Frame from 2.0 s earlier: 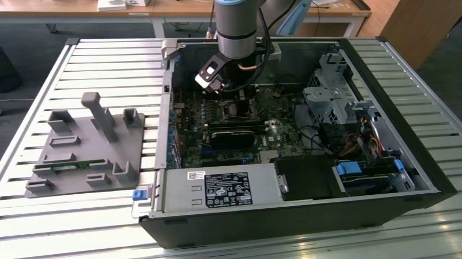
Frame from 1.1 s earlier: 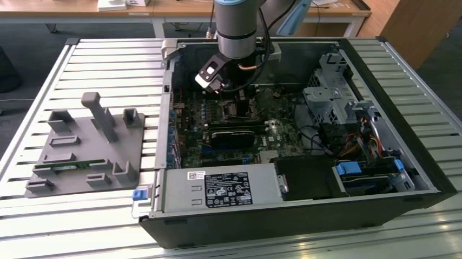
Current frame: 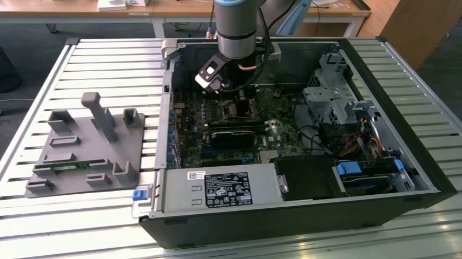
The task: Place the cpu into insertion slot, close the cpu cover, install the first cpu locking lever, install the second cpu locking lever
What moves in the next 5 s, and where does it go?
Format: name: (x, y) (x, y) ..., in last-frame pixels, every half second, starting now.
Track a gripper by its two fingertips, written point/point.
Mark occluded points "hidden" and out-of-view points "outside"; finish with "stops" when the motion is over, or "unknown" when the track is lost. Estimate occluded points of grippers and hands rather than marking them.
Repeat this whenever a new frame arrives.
gripper: (240, 122)/(238, 108) (240, 122)/(238, 108) (240, 122)/(238, 108) (241, 120)/(238, 106) (241, 118)/(238, 106) (240, 116)/(239, 109) (240, 113)/(239, 112) stops

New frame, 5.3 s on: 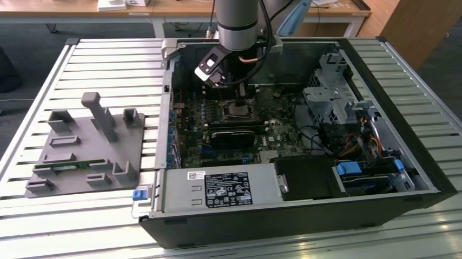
gripper: (240, 111)/(240, 110) (240, 109)/(240, 109) (240, 105)/(240, 104) (241, 100)/(240, 100) (241, 102)/(241, 102) (241, 104)/(241, 104) (242, 104)/(242, 104) (243, 105)/(243, 104) (243, 103)/(243, 103) stops

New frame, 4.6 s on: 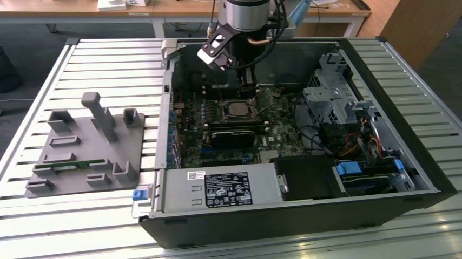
gripper: (244, 101)/(244, 101) (247, 101)/(247, 100) (250, 100)/(250, 100) (252, 100)/(252, 100) (256, 100)/(256, 100) (260, 100)/(260, 99) (262, 98)/(262, 98) (265, 98)/(265, 98) (269, 98)/(269, 97) (271, 97)/(271, 97) (273, 97)/(273, 96)

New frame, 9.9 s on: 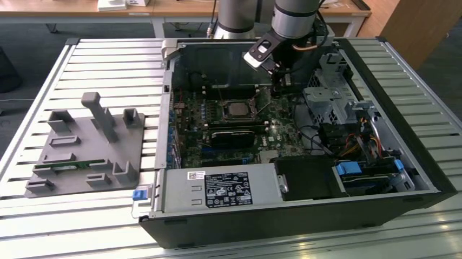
metal CPU socket cover: (263, 99) (263, 98) (263, 98) (263, 98) (262, 97) (261, 97) (259, 97) (257, 96) (254, 96) (249, 97) (244, 99)
gripper: (274, 100)/(274, 100) (274, 100)/(274, 100) (273, 100)/(273, 100) (273, 100)/(273, 100) (272, 100)/(272, 100) (271, 100)/(271, 100) (269, 100)/(269, 100) (267, 100)/(267, 100) (264, 100)/(264, 100) (260, 101)/(260, 100) (256, 101)/(256, 101)

